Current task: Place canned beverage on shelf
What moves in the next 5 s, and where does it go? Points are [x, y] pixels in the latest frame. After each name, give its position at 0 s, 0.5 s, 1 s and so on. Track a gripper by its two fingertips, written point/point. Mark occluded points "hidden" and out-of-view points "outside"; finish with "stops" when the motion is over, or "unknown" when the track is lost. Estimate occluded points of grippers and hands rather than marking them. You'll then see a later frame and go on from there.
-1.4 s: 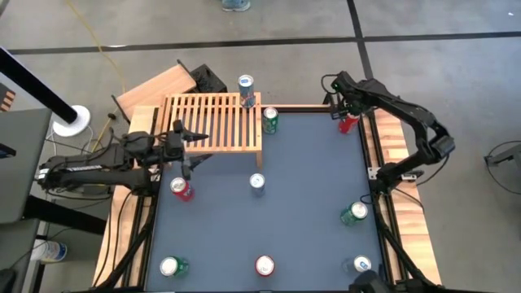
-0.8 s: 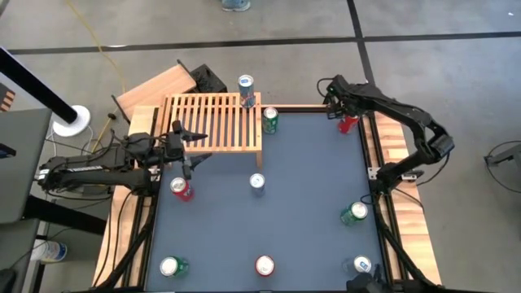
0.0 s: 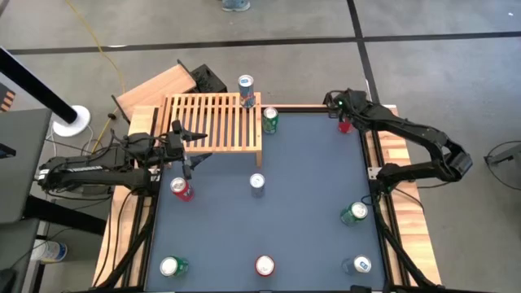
red soda can: [349, 120] [349, 120] [349, 120] [349, 120] [349, 120] [349, 120] [349, 120] [349, 120] [347, 120] [316, 136] [278, 156]
robot's right gripper: [343, 107]/[357, 109] [336, 110]/[349, 110] [330, 93]/[343, 94] [328, 92]/[343, 93] [320, 102]/[337, 100] [343, 105]/[363, 107] [343, 111]/[361, 116] [343, 113]/[360, 118] [343, 114]/[355, 117] [327, 98]/[340, 99] [288, 114]/[299, 107]

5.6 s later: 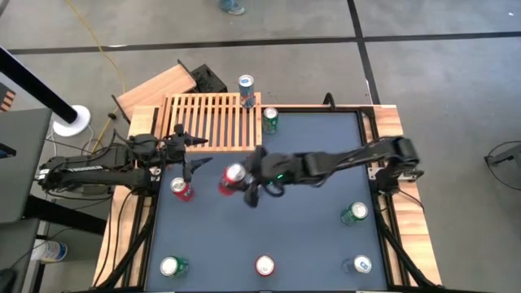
red soda can: [232, 179] [221, 192] [220, 194] stops
robot's left gripper: [208, 141]/[212, 157] [207, 145]/[210, 161] [205, 144]/[210, 158] [205, 145]/[210, 159] [206, 148]/[210, 162] [209, 164]/[208, 180] [218, 183]/[213, 198] [227, 189]/[223, 205] [234, 187]/[229, 203] [235, 180]/[233, 197] [234, 182]/[231, 200]
robot's right gripper: [228, 183]/[232, 168] [213, 200]/[216, 186] [217, 199]/[219, 186] [215, 203]/[218, 183] [214, 201]/[216, 179] [236, 185]/[236, 161] [286, 166]/[287, 151] [297, 164]/[297, 163] stops

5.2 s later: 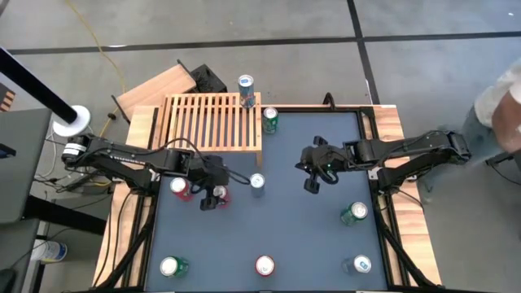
red soda can: [220, 196] [220, 196] [220, 196] [220, 196] [221, 196] [223, 193] [223, 175] [221, 133] [219, 100] [219, 90] [222, 95]
robot's left gripper: [228, 182]/[226, 201] [224, 187]/[222, 206] [224, 188]/[221, 206] [223, 187]/[220, 206] [225, 189]/[222, 206] [223, 189]/[221, 204] [228, 171]/[225, 188] [218, 119]/[219, 135] [220, 84]/[224, 97] [217, 81]/[220, 94] [223, 87]/[225, 99]

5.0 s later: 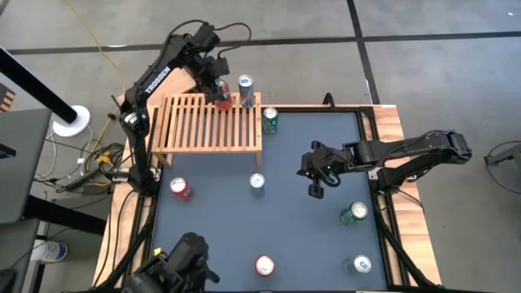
robot's left gripper: [223, 87]/[225, 99] [222, 87]/[225, 98] [224, 88]/[226, 100] [224, 87]/[227, 100] [224, 85]/[228, 100] [222, 83]/[226, 98] [223, 84]/[227, 99] [219, 77]/[223, 94] [208, 72]/[216, 88] [203, 95]/[209, 115] [218, 143]/[220, 165]

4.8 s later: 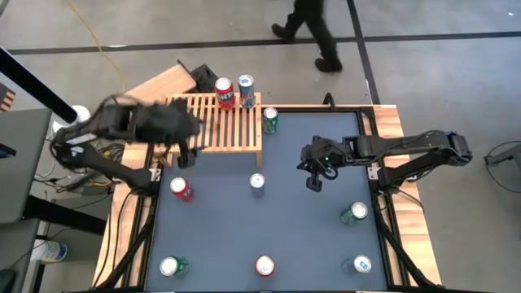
green soda can: [354, 214] [354, 214] [354, 214] hidden hidden hidden hidden hidden hidden hidden [335, 216]
robot's left gripper: [206, 124]/[210, 146] [223, 159]/[224, 181] [223, 174]/[219, 196] [224, 178]/[219, 200] [226, 173]/[222, 195] stops
robot's right gripper: [297, 169]/[297, 169] [295, 189]/[295, 186] [305, 221]/[306, 213] [337, 228]/[340, 219] [352, 218]/[363, 206] [362, 217]/[364, 200] [362, 216]/[359, 200] [362, 218]/[357, 202] [359, 220]/[356, 204] [342, 216]/[349, 203] [334, 217]/[345, 207]

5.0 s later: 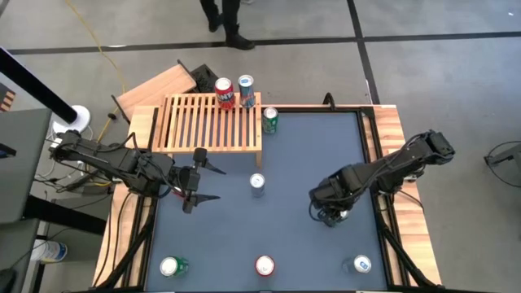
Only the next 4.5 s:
green soda can: [335, 216] [322, 217] [322, 217] [317, 219] [317, 219] [317, 219] [317, 219] [317, 219] hidden hidden
robot's left gripper: [226, 174]/[221, 197] [226, 174]/[221, 197] [226, 174]/[221, 197] [225, 175]/[220, 197] [225, 175]/[220, 197] [226, 172]/[221, 195] [223, 151]/[224, 173] stops
robot's right gripper: [334, 217]/[345, 207] [321, 218]/[333, 210] [320, 217]/[332, 208] [313, 219]/[325, 208] [311, 217]/[318, 204] [298, 206]/[300, 189] [290, 196]/[286, 177] [313, 221]/[308, 202] [323, 224]/[319, 205] [321, 224]/[317, 205]

